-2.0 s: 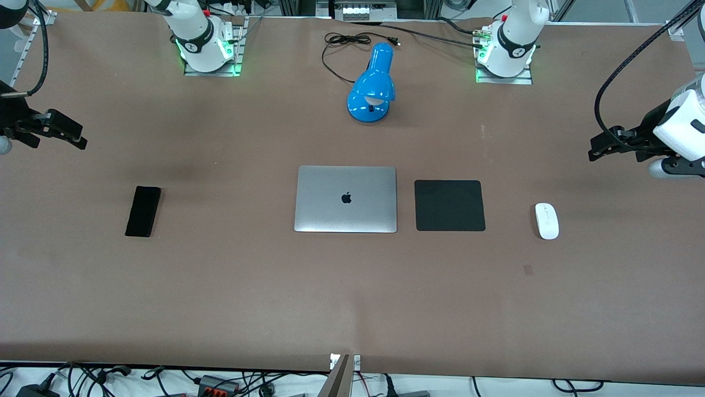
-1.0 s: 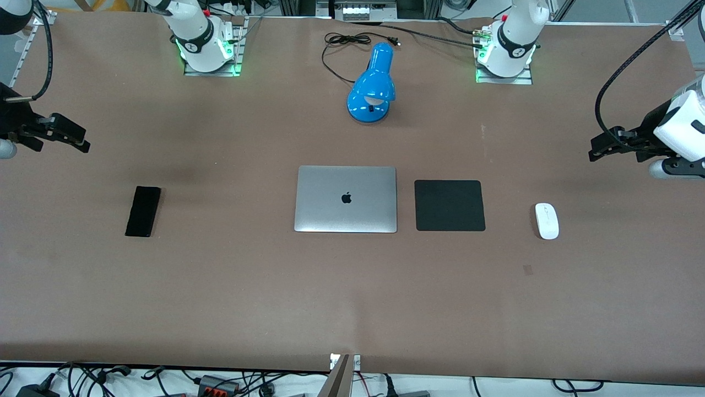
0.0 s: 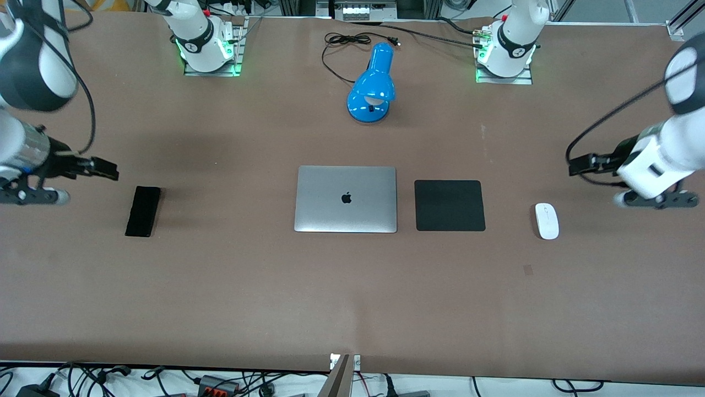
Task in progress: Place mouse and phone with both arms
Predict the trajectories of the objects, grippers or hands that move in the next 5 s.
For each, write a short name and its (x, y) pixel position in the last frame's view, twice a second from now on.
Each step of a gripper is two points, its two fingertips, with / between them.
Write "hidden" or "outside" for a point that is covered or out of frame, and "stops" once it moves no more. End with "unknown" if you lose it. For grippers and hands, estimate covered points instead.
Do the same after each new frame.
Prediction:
black smartphone: (143, 211) (143, 211) (143, 211) (143, 211) (143, 211) (143, 211) (149, 211) (189, 209) (252, 205) (270, 205) (273, 204)
white computer mouse: (546, 221) (546, 221) (546, 221) (546, 221) (541, 220) (507, 214) (468, 205) hidden (449, 211) stops
robot's left gripper: (572, 171)/(611, 172) (549, 223)/(582, 224) (537, 232)/(567, 233) (534, 229)/(563, 230) (534, 227)/(552, 228) (501, 220)/(520, 223) (446, 212)/(464, 214) (438, 214)/(457, 215) (450, 219)/(480, 218) (509, 225)/(546, 226) (566, 200)/(606, 199)
robot's right gripper: (76, 175)/(114, 176) (97, 199)/(129, 202) (121, 210)/(150, 213) (127, 214)/(155, 218) (127, 212)/(154, 216) (131, 212)/(154, 215) (132, 212)/(155, 215) (175, 213)/(199, 215) (242, 205)/(265, 207) (257, 206)/(279, 209) (259, 205)/(281, 207)

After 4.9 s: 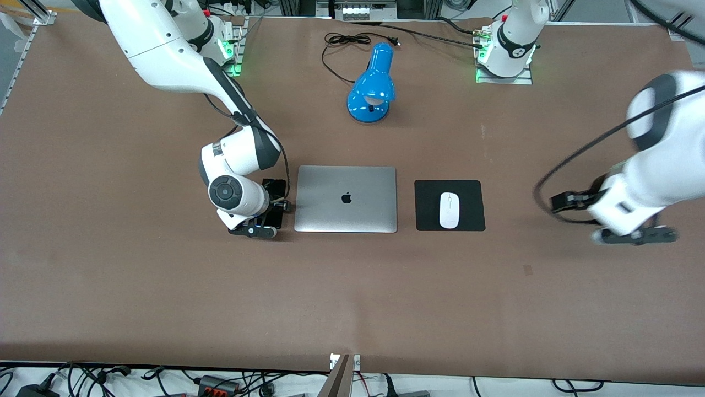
robot's left gripper: (555, 208)/(595, 207) (573, 186)/(615, 186) (596, 176)/(639, 175) (583, 147)/(626, 149) (582, 147)/(624, 149) (583, 146)/(626, 149) (578, 148)/(621, 151) (576, 156)/(619, 160) (575, 156)/(619, 160) (576, 155)/(620, 159) (573, 159)/(615, 162)
robot's right gripper: (259, 205)/(281, 207) (258, 204)/(281, 205) (243, 208)/(273, 209) (174, 204)/(211, 205) (72, 198)/(114, 200) (9, 182)/(55, 183) (24, 169)/(69, 170) (32, 147)/(77, 148) stops

